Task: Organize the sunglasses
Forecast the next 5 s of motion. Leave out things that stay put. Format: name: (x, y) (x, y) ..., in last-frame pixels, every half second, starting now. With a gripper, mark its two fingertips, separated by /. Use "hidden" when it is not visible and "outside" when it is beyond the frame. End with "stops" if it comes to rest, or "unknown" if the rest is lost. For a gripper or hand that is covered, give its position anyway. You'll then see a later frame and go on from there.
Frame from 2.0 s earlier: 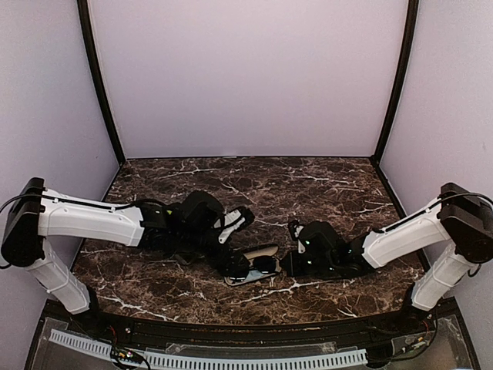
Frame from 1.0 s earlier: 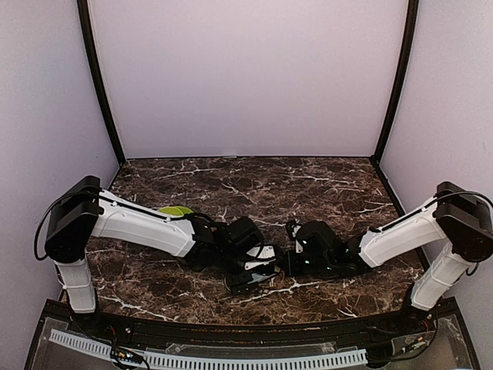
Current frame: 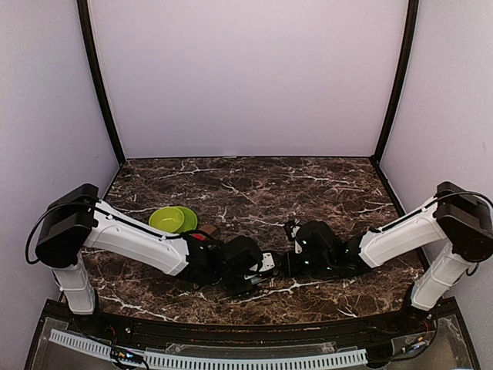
black glasses case: (253, 266) (254, 266) (254, 266) (255, 266) (256, 267) (257, 268) (258, 270) (260, 272) (261, 275) (261, 277) (260, 279)
robot's left gripper: (247, 260)/(255, 287) (247, 260)/(256, 286) (250, 252)/(262, 281) (251, 253)/(261, 279) (252, 256)/(262, 279) (252, 258)/(263, 281) (252, 260)/(263, 282) (254, 259)/(266, 287) (260, 264)/(269, 291) (257, 264)/(266, 292) (253, 266)/(264, 299)
robot's right gripper: (277, 264)/(278, 264) (276, 265)/(277, 265) (277, 261)/(278, 261) (276, 259)/(277, 259) (276, 259)/(277, 259) (279, 258)/(280, 258) (286, 259)/(287, 259) (287, 258)/(288, 258) (287, 259)/(289, 259) (287, 259)/(288, 259) (287, 266)/(288, 266)

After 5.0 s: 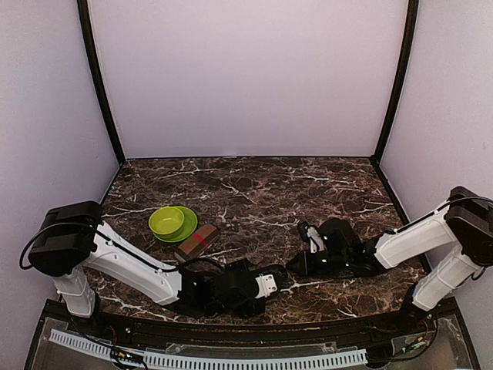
black glasses case: (260, 279) (258, 276) (259, 276) (258, 274) (261, 273) (264, 273) (266, 275) (266, 273) (246, 248) (234, 235) (236, 237)
robot's left gripper: (253, 267)/(264, 300) (247, 271)/(258, 305) (244, 271)/(255, 303) (248, 272)/(259, 302) (247, 274)/(256, 297) (248, 274)/(255, 297) (250, 276)/(256, 299) (250, 274)/(259, 295) (229, 250)/(245, 266) (217, 242)/(235, 254) (225, 248)/(249, 264)
robot's right gripper: (287, 266)/(288, 266) (288, 280)/(298, 278) (281, 282)/(292, 278) (277, 277)/(286, 273) (280, 278)/(288, 272) (285, 275)/(289, 272) (291, 265)/(292, 264) (295, 266)/(302, 264) stops

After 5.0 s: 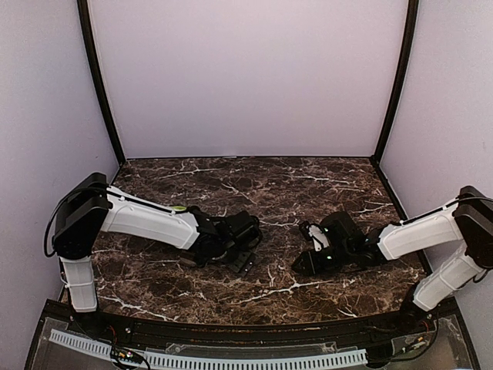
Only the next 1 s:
robot's left gripper: (225, 248)/(249, 264) (215, 228)/(242, 247) (164, 212)/(193, 219)
robot's right gripper: (292, 268)/(301, 265) (295, 259)/(308, 256) (308, 231)/(331, 227)

